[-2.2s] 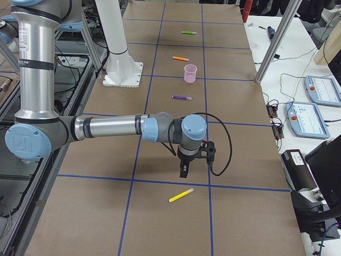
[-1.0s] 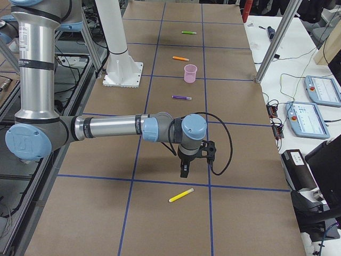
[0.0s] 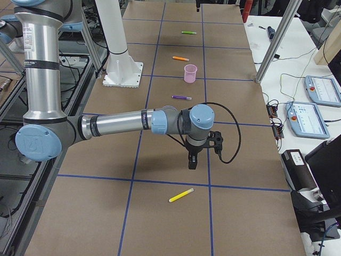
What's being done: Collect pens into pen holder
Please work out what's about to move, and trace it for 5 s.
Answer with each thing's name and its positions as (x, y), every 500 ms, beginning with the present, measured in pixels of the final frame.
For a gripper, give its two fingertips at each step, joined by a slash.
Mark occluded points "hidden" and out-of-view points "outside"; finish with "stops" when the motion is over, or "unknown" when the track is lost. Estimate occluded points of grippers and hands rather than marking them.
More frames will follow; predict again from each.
green pen: (189, 33) (189, 33) (189, 33) (189, 33) (189, 33) (189, 33) (189, 33) (189, 33) (192, 31) (194, 29) (198, 26)
robot's left gripper: (197, 9)/(197, 13) (194, 19)/(194, 24) (193, 26)/(193, 31) (192, 29)/(192, 34) (192, 32)/(192, 36) (192, 32)/(192, 35) (192, 33)/(192, 36) (192, 34)/(192, 36) (192, 34)/(192, 35) (193, 32)/(193, 33) (201, 27)/(202, 28)
robot's right gripper: (191, 148)/(191, 166) (190, 149)/(190, 167) (190, 148)/(190, 166) (190, 148)/(190, 166) (190, 148)/(190, 165) (190, 148)/(190, 165) (190, 147)/(190, 165) (190, 147)/(190, 165) (190, 147)/(190, 165) (191, 147)/(191, 165) (193, 159)/(195, 177)

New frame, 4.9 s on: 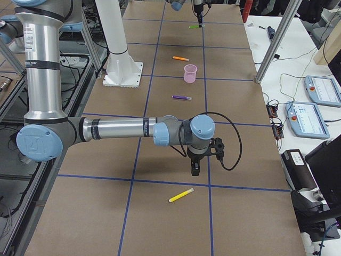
green pen: (197, 27) (202, 24) (207, 22) (210, 23) (210, 24) (209, 27) (209, 29) (209, 29) (208, 29) (208, 33) (208, 37)
yellow pen: (181, 195) (181, 195) (181, 195) (181, 195) (181, 195) (181, 195) (181, 195) (181, 196) (181, 196) (186, 190) (193, 183)
robot's left gripper: (200, 28)/(200, 29) (207, 24)/(207, 25) (211, 23)/(212, 24) (214, 23)/(214, 24) (214, 24)/(214, 25) (213, 28)/(213, 29) (213, 29)/(213, 30) (212, 29)/(213, 30) (212, 29)/(213, 30) (213, 31)/(213, 32) (212, 37)/(213, 38)
robot's right gripper: (192, 154)/(194, 172) (192, 173)/(196, 191) (189, 179)/(195, 195) (188, 182)/(196, 197) (188, 186)/(193, 196) (188, 187)/(192, 197) (187, 187)/(191, 195) (187, 188)/(190, 194) (187, 190)/(189, 193) (190, 186)/(192, 189) (201, 177)/(203, 180)

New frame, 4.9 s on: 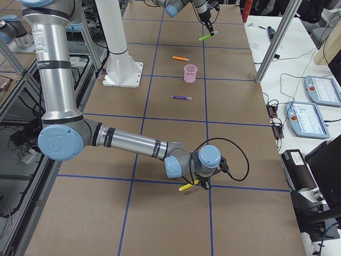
green pen: (208, 36) (207, 42) (204, 53) (201, 59) (199, 62) (197, 65) (195, 67) (193, 69) (191, 72) stops
yellow pen: (191, 185) (200, 176) (202, 175) (202, 174) (202, 174) (202, 174) (202, 174) (202, 174) (205, 170) (209, 160) (211, 146)
robot's left gripper: (212, 35)/(213, 36) (211, 40)/(212, 41) (207, 52)/(208, 53) (206, 58)/(206, 59) (203, 61)/(203, 62) (200, 63)/(201, 64) (199, 64)/(199, 65) (198, 64)/(199, 66) (196, 59)/(198, 66) (200, 51)/(201, 59) (200, 49)/(199, 56)
robot's right gripper: (199, 179)/(200, 182) (208, 171)/(210, 174) (210, 170)/(211, 174) (210, 170)/(212, 173) (210, 170)/(212, 173) (210, 170)/(212, 173) (210, 170)/(212, 173) (210, 170)/(212, 173) (213, 167)/(215, 170) (218, 157)/(219, 161) (221, 145)/(222, 148)

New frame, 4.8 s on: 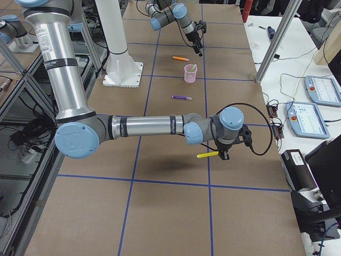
yellow pen: (210, 154) (212, 138) (213, 122) (214, 108) (215, 99) (215, 94) (216, 90) (216, 87) (216, 83) (216, 79) (216, 75)
orange pen: (181, 59) (181, 59) (181, 59) (181, 59) (181, 59) (181, 59) (181, 59) (181, 59) (182, 55) (183, 50) (185, 46)
robot's left gripper: (202, 49)/(201, 57) (199, 48)/(196, 56) (196, 49)/(192, 56) (192, 51)/(189, 58) (191, 56)/(189, 63) (189, 58)/(186, 64) (187, 58)/(185, 63) (186, 59)/(185, 63) (186, 60)/(185, 62) (184, 57)/(184, 58) (190, 47)/(189, 48)
robot's right gripper: (219, 151)/(220, 155) (222, 136)/(223, 139) (221, 117)/(222, 120) (222, 103)/(223, 105) (221, 95)/(222, 98) (222, 89)/(223, 92) (223, 85)/(224, 88) (223, 82)/(224, 84) (222, 82)/(223, 84) (222, 80)/(223, 82) (222, 72)/(223, 74)

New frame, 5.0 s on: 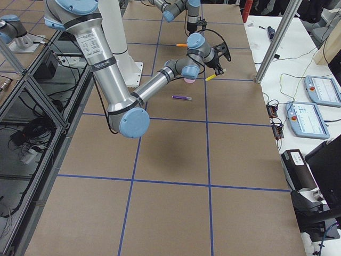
yellow pen: (216, 75) (210, 65) (204, 63) (199, 63) (195, 65) (192, 70) hidden hidden hidden hidden hidden
orange pen: (185, 46) (192, 39) (195, 38) (196, 37) (197, 37) (199, 37) (201, 37) (204, 36) (202, 41) (197, 48) hidden
robot's left gripper: (190, 47)/(190, 48) (198, 41)/(198, 42) (200, 39)/(200, 40) (201, 39)/(201, 40) (202, 38)/(202, 40) (203, 38)/(203, 39) (208, 34)/(208, 35) (212, 32)/(211, 33) (207, 41)/(206, 41) (201, 46)/(200, 47) (199, 52)/(198, 53)
robot's right gripper: (222, 71)/(222, 73) (215, 60)/(216, 62) (208, 58)/(208, 60) (203, 56)/(204, 58) (200, 60)/(200, 62) (197, 56)/(200, 63) (198, 54)/(202, 64) (202, 68)/(207, 78) (201, 75)/(205, 85) (200, 80)/(204, 90) (194, 86)/(198, 96)

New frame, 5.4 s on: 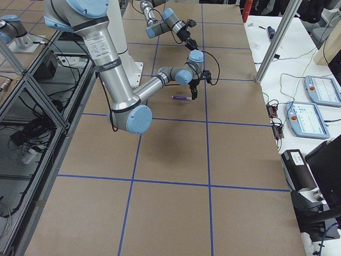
robot's left gripper: (199, 55)/(199, 55) (201, 58)/(200, 59) (201, 60)/(200, 61) (197, 63)/(196, 64) (196, 64)/(195, 64) (197, 61)/(193, 63) (201, 57)/(198, 59) (206, 54)/(203, 56) stops
robot's right gripper: (191, 89)/(193, 99) (190, 89)/(191, 100) (189, 90)/(190, 100) (189, 90)/(190, 100) (188, 90)/(189, 100) (188, 90)/(188, 100) (188, 91)/(188, 100) (187, 94)/(187, 101) stops

